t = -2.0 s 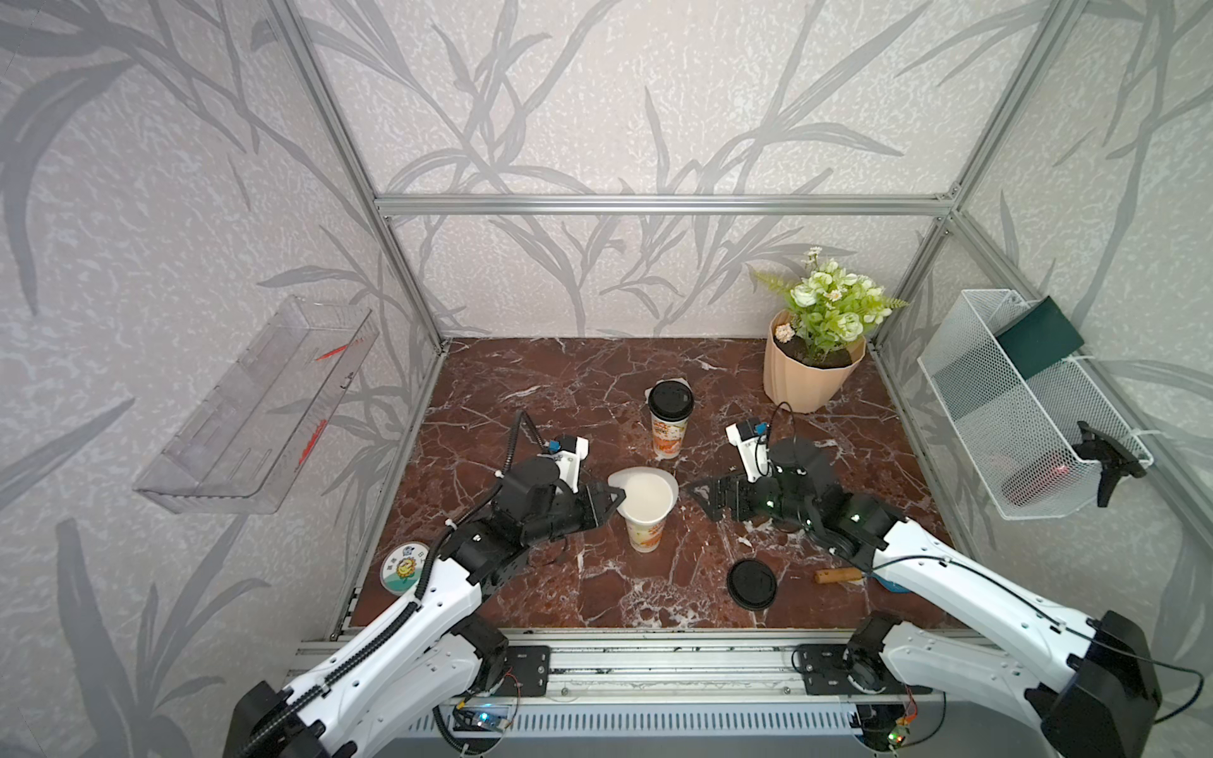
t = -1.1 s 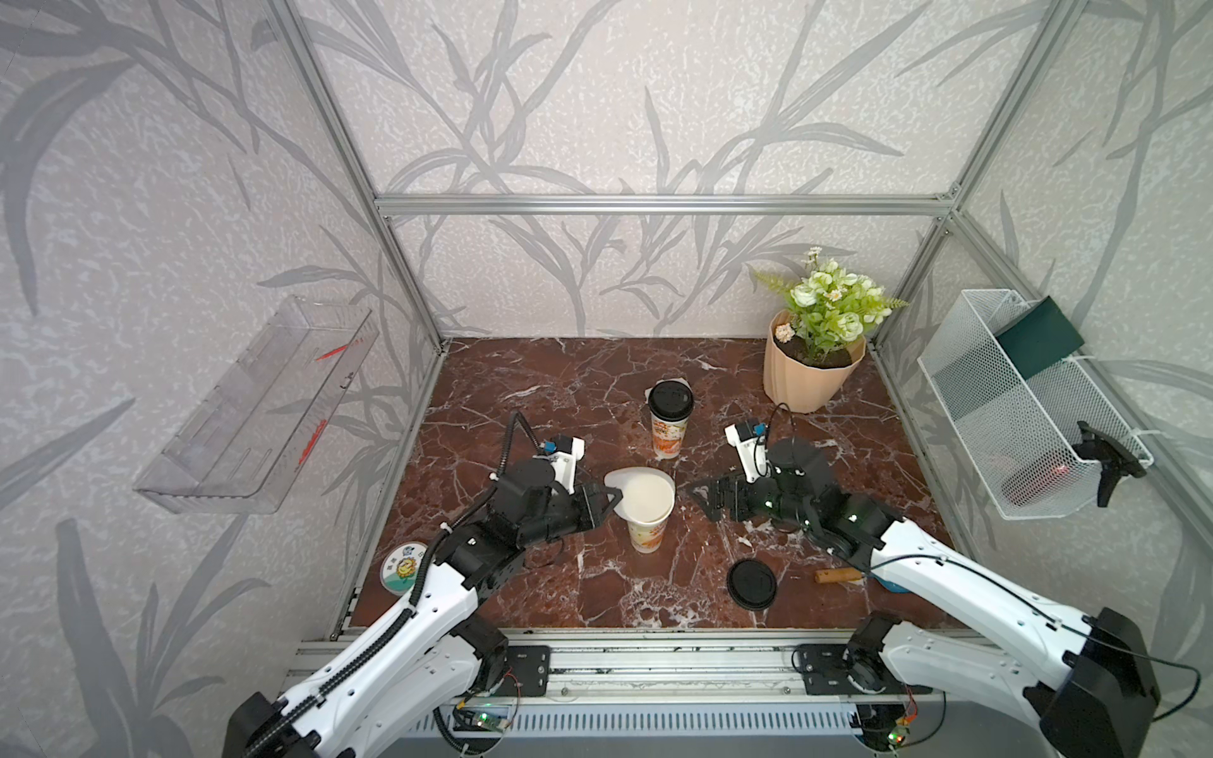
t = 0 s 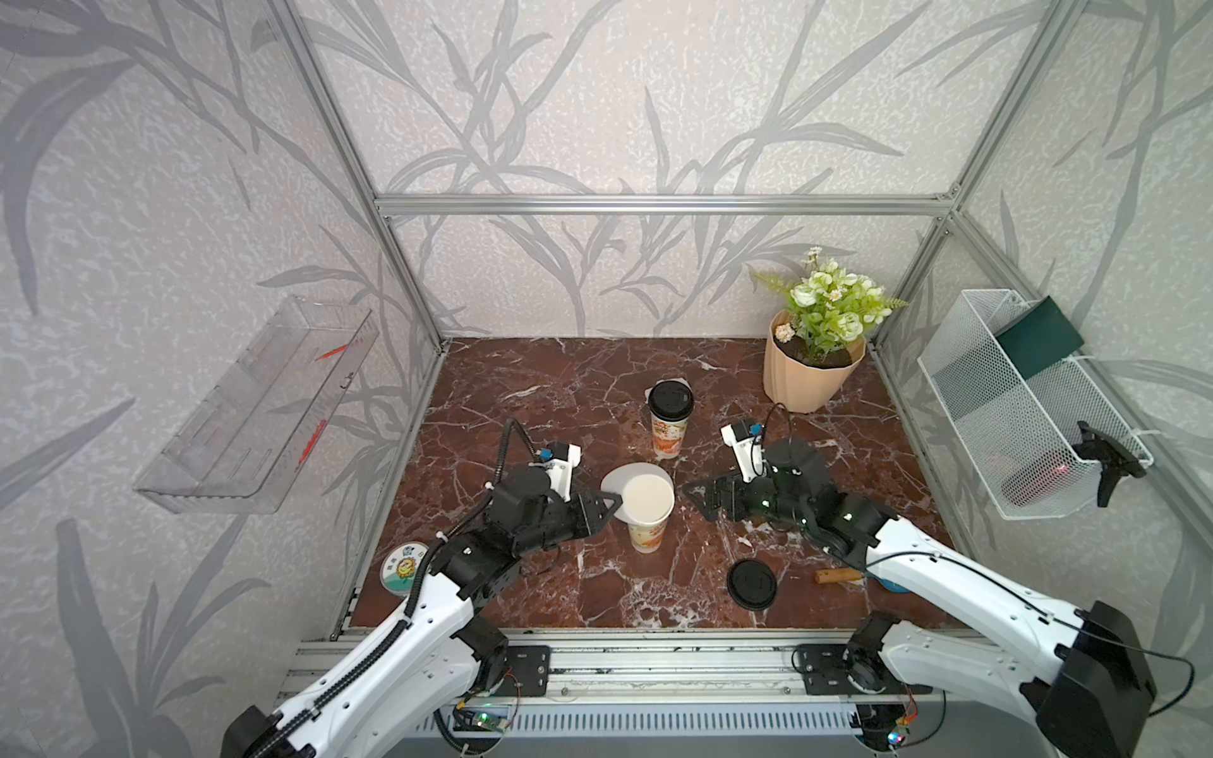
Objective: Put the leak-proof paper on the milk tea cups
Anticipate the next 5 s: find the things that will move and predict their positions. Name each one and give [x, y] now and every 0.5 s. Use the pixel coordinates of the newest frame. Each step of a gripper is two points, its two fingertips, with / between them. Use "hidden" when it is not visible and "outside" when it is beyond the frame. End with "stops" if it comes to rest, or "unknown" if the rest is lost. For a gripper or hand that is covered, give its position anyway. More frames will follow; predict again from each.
left gripper: [622, 498]/[622, 502] [624, 500]/[624, 505] [625, 503]/[625, 507] [625, 504]/[625, 508] [627, 505]/[627, 509] [626, 503]/[625, 509] [622, 497]/[622, 505] [614, 488]/[618, 498] stops

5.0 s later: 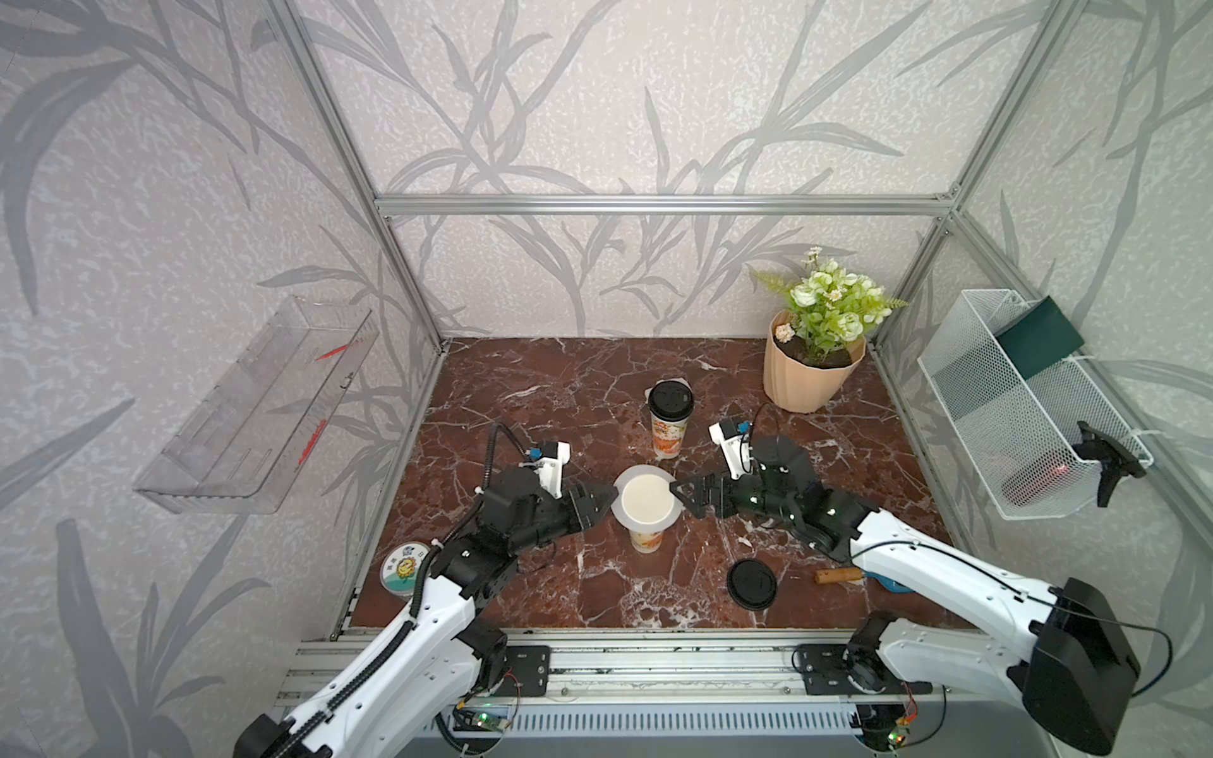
black plastic cup lid: [752, 584] [752, 584] [751, 583] [742, 582] [736, 583] [731, 583] [735, 578] [731, 509] [699, 463] [660, 481] [650, 491]
right gripper: [669, 485]/[675, 496] [718, 534]/[725, 561] [732, 572]/[743, 605] [723, 572]/[734, 605] [717, 573]/[727, 605] [711, 574]/[721, 603] [715, 570]/[725, 599] [718, 513]/[731, 542] [687, 472]/[703, 501] [645, 483]/[664, 510] [634, 490]/[653, 517]

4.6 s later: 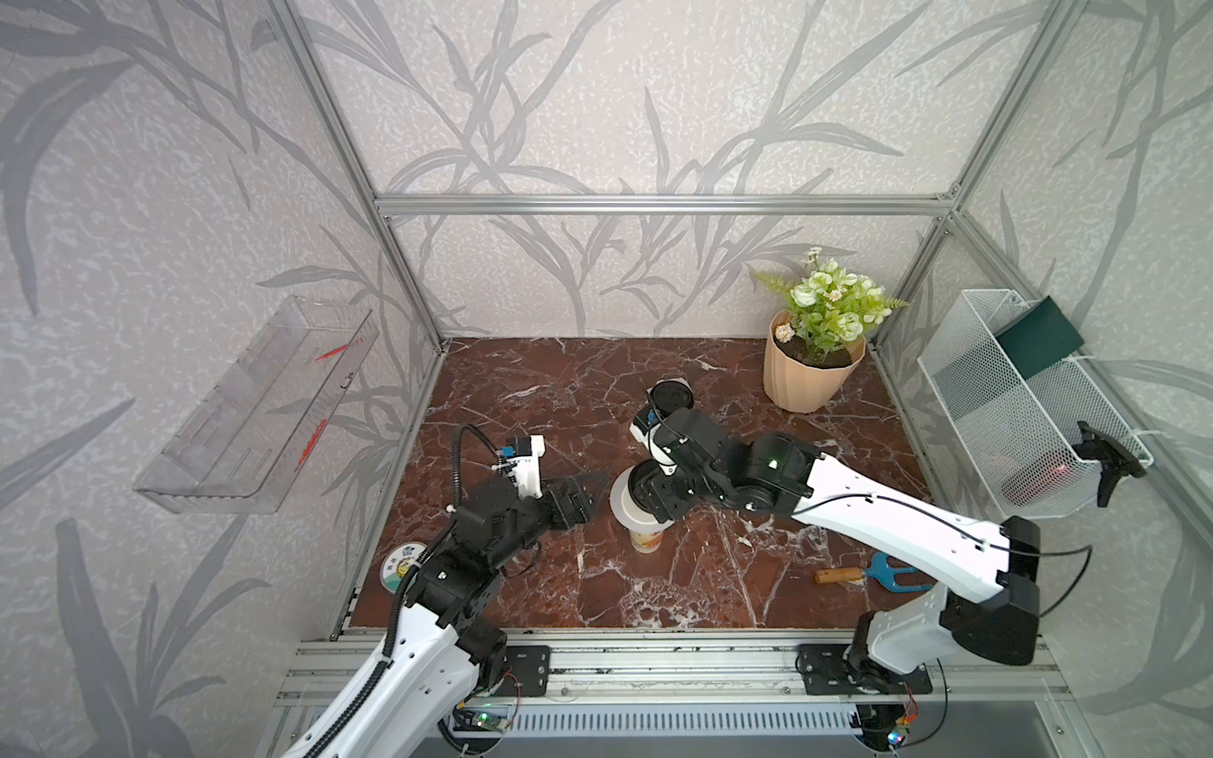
left gripper: [595, 476]/[605, 493] [605, 476]/[612, 493] [614, 476]/[620, 493] [619, 476]/[624, 494] [624, 476]/[628, 496] [630, 476]/[633, 497] [632, 476]/[635, 498] stops
right gripper: [637, 487]/[656, 514] [633, 491]/[653, 517] [629, 495]/[650, 521] [628, 495]/[649, 521] [626, 495]/[647, 521] [625, 494]/[646, 520] [627, 491]/[647, 517] [638, 486]/[653, 511] [661, 477]/[666, 504] stops

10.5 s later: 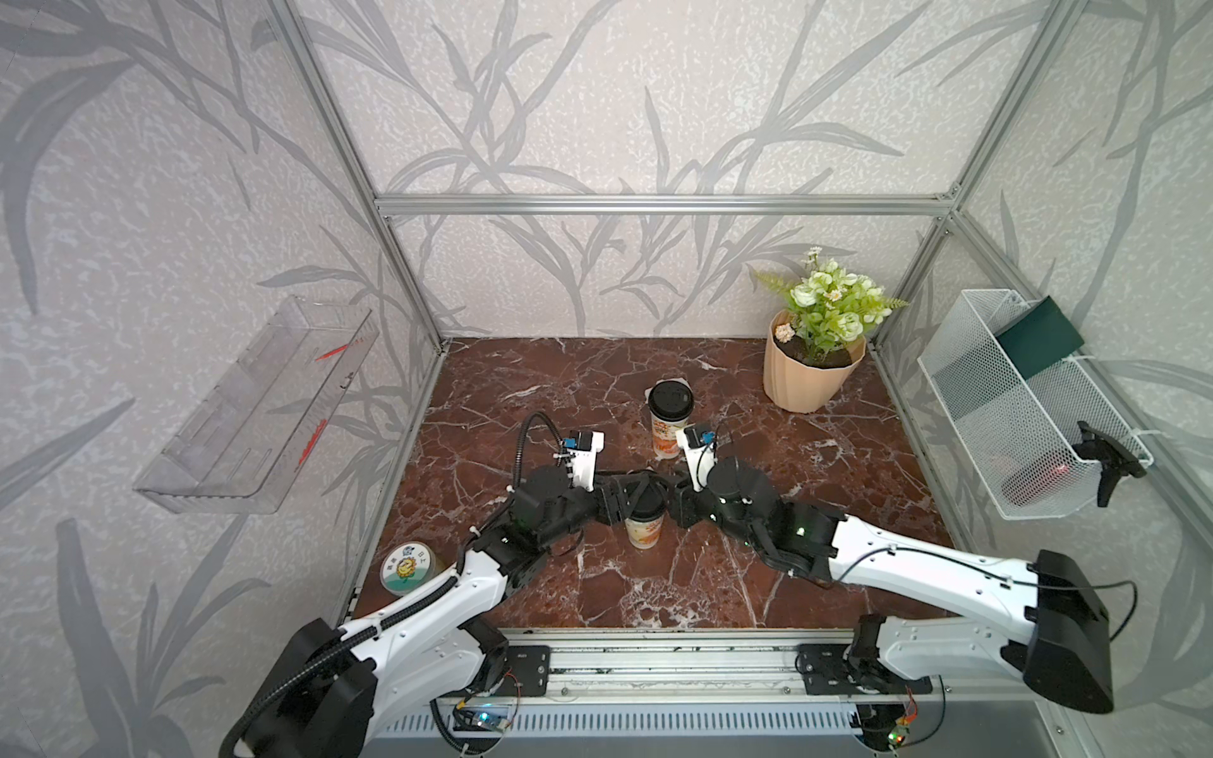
left gripper: [643, 476]/[639, 504] [622, 478]/[626, 505] [601, 480]/[613, 506] [593, 483]/[608, 508] [593, 487]/[608, 512] [597, 476]/[607, 500] [599, 470]/[609, 495] [601, 472]/[610, 495] [601, 480]/[612, 501] [605, 484]/[614, 504] [631, 474]/[634, 499]

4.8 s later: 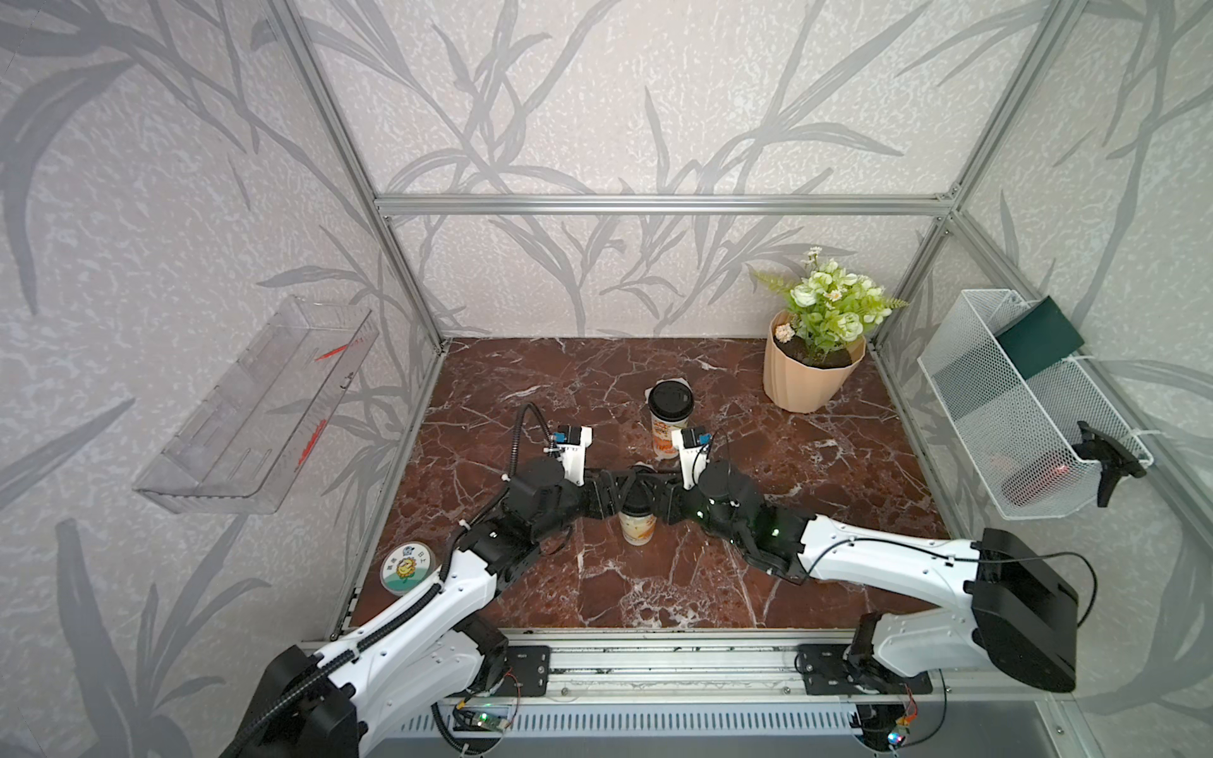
left gripper: [629, 476]/[633, 500] [633, 472]/[635, 497] [637, 469]/[637, 494] [641, 466]/[639, 491] [640, 462]/[638, 490] [637, 457]/[638, 486] [635, 454]/[640, 482] stops
right gripper: [641, 481]/[650, 508] [642, 473]/[653, 496] [643, 464]/[657, 485] [645, 457]/[660, 476] [646, 457]/[659, 477] [649, 457]/[659, 481] [663, 487]/[672, 513] [679, 511]/[689, 536] [660, 505]/[673, 527] stops

